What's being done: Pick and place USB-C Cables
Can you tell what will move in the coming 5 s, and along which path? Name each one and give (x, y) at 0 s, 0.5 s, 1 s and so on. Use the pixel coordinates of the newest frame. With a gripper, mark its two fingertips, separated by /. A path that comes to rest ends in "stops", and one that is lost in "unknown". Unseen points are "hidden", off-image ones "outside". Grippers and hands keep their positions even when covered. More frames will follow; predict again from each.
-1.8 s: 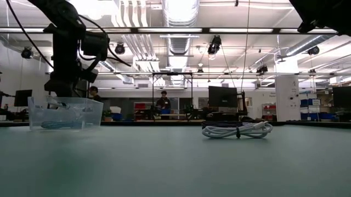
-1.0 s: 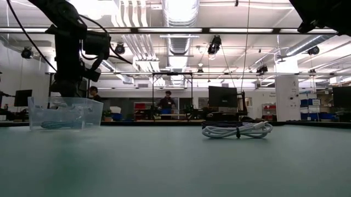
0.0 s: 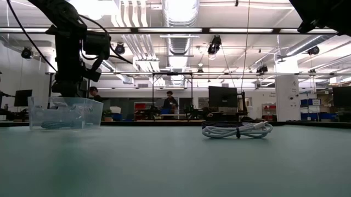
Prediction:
robot's left gripper: (71, 102)/(71, 102) (72, 102)/(71, 102) (71, 102)/(71, 102) (71, 102)/(71, 102) (71, 102)/(71, 102) (72, 102)/(71, 103) (72, 101)/(71, 103) (83, 93)/(83, 94) (111, 73)/(111, 74) (142, 43)/(142, 41) (156, 27)/(155, 25)
robot's right gripper: (286, 1)/(285, 1) (286, 1)/(286, 1) (286, 1)/(286, 1) (286, 1)/(286, 1) (286, 1)/(286, 1) (286, 1)/(286, 1) (286, 1)/(286, 1) (286, 1)/(286, 1) (283, 6)/(282, 6) (280, 11)/(280, 11) (270, 33)/(270, 34)

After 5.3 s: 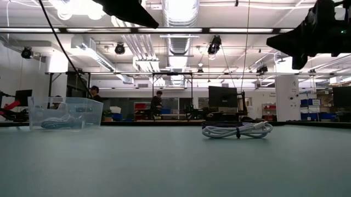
black coiled cable: (228, 125) (228, 125) (228, 125) (228, 125) (228, 125) (228, 125) (228, 125) (227, 125) (227, 125) (218, 100) (205, 59)
robot's left gripper: (155, 26)/(154, 25) (154, 19)/(153, 18) (159, 14)/(158, 12) (159, 14)/(159, 11) (159, 14)/(159, 11) (159, 14)/(159, 11) (159, 15)/(159, 12) (159, 15)/(159, 12) (159, 15)/(158, 13) (159, 15)/(158, 12) (161, 8)/(161, 5)
robot's right gripper: (262, 47)/(262, 48) (252, 46)/(252, 47) (243, 54)/(243, 54) (231, 74)/(231, 74) (223, 101)/(224, 101) (220, 111)/(221, 110) (216, 119)/(217, 117) (214, 126)/(215, 124) (214, 126)/(214, 126) (208, 102)/(208, 102) (195, 49)/(195, 50)

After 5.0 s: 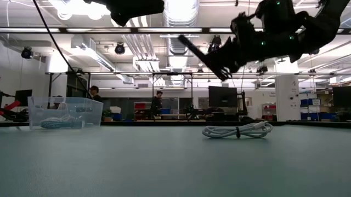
black coiled cable: (205, 59) (198, 39) (190, 20) (185, 9) (185, 10) (182, 11) (178, 13) (175, 15) (164, 25) (148, 41) (122, 51)
robot's left gripper: (161, 8)/(161, 5) outside outside outside outside outside outside outside (168, 10)/(168, 9) (152, 36)/(153, 35) (131, 48)/(132, 47)
robot's right gripper: (195, 49)/(195, 50) (192, 8)/(192, 8) outside outside outside outside outside outside/(171, 1) (196, 17)/(195, 21) (217, 32)/(215, 35) (227, 49)/(225, 50)

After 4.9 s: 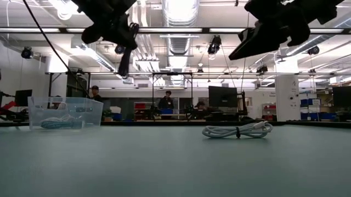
black coiled cable: (128, 51) (101, 49) (73, 57) (75, 70) (72, 80) (77, 86) (78, 91) (77, 96) (76, 100) (76, 104) (75, 106)
robot's left gripper: (134, 47)/(135, 46) (111, 51)/(112, 50) (83, 61)/(84, 61) (80, 74)/(80, 74) (78, 87)/(79, 87) (79, 91)/(80, 91) (84, 96)/(85, 96) (80, 102)/(81, 102) (78, 105)/(79, 105) (79, 107)/(80, 107) (80, 109)/(81, 109)
robot's right gripper: (225, 46)/(223, 47) (236, 45)/(234, 46) (244, 34)/(242, 35) stops

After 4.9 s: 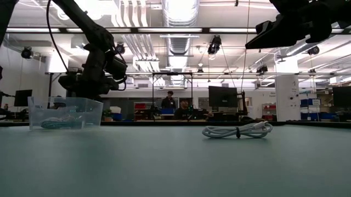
black coiled cable: (76, 106) (73, 110) (73, 111) (71, 115) (68, 121) stops
robot's left gripper: (81, 108)/(82, 108) (78, 114)/(79, 114) (78, 116)/(79, 116) (78, 116)/(79, 117) (76, 116)/(79, 116) (70, 110)/(73, 111) (83, 90)/(85, 90) (121, 59)/(123, 57) (139, 33)/(140, 31) (142, 8)/(142, 5) (139, 15)/(138, 12)
robot's right gripper: (243, 36)/(242, 37) (243, 36)/(242, 37) (243, 36)/(242, 37) (243, 36)/(242, 37) (243, 36)/(242, 37) (243, 36)/(242, 37) (242, 31)/(240, 32) (240, 27)/(239, 28) (237, 32)/(236, 34) (219, 55)/(218, 57) (216, 77)/(215, 78)

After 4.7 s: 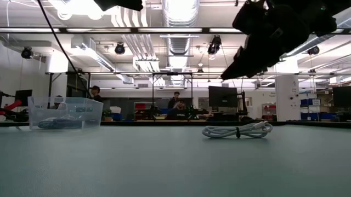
white coiled cable with black tie: (237, 131) (237, 131) (237, 131) (237, 131) (237, 131) (237, 131) (221, 109) (193, 53) (186, 16) stops
robot's left gripper: (140, 8)/(140, 5) (137, 21)/(136, 19) (136, 33)/(135, 31) (138, 30)/(137, 28) (139, 29)/(138, 26) (140, 26)/(140, 23) (148, 11)/(147, 8) outside outside outside outside
robot's right gripper: (211, 61)/(210, 62) (223, 85)/(222, 86) (224, 87)/(221, 88) (221, 85)/(218, 87) (214, 117)/(211, 115) (210, 125)/(210, 124) (200, 106)/(199, 106) (174, 23)/(174, 23) outside stops

